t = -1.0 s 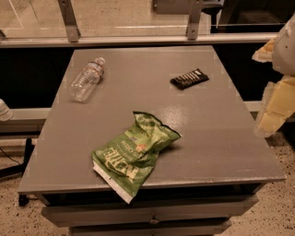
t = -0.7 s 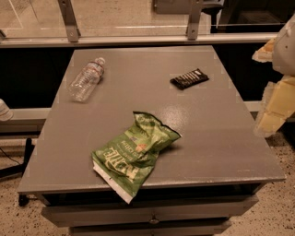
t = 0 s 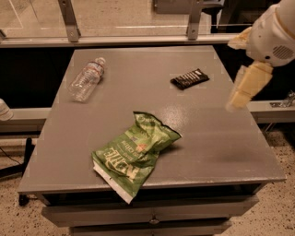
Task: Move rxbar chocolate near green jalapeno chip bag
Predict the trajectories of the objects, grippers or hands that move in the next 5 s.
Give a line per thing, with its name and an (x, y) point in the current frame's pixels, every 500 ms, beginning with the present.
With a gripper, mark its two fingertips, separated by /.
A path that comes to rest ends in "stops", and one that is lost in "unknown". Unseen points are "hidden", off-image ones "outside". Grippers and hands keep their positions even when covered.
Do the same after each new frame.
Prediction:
black rxbar chocolate bar: (189, 79) (189, 79) (189, 79) (189, 79) (189, 79) (189, 79) (189, 78) (186, 77) (185, 76) (190, 81) (198, 92)
robot gripper with yellow fingers: (230, 108)/(229, 43) (209, 97)/(215, 45) (200, 95)/(211, 51) (193, 94)/(209, 56) (187, 94)/(206, 61) (184, 92)/(202, 64) (181, 88)/(197, 66) (183, 83)/(193, 69) (185, 81)/(191, 71) (192, 85)/(196, 74) (205, 95)/(207, 81)

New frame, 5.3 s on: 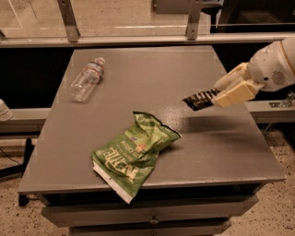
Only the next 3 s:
black rxbar chocolate bar: (204, 99) (207, 119) (203, 138) (190, 145) (184, 151) (183, 154) (183, 154)
robot gripper with yellow fingers: (213, 102)/(215, 86) (216, 121)/(216, 104) (213, 139)/(212, 120) (199, 146)/(197, 127) (193, 159)/(189, 122) (196, 165)/(190, 108) (211, 154)/(202, 88)

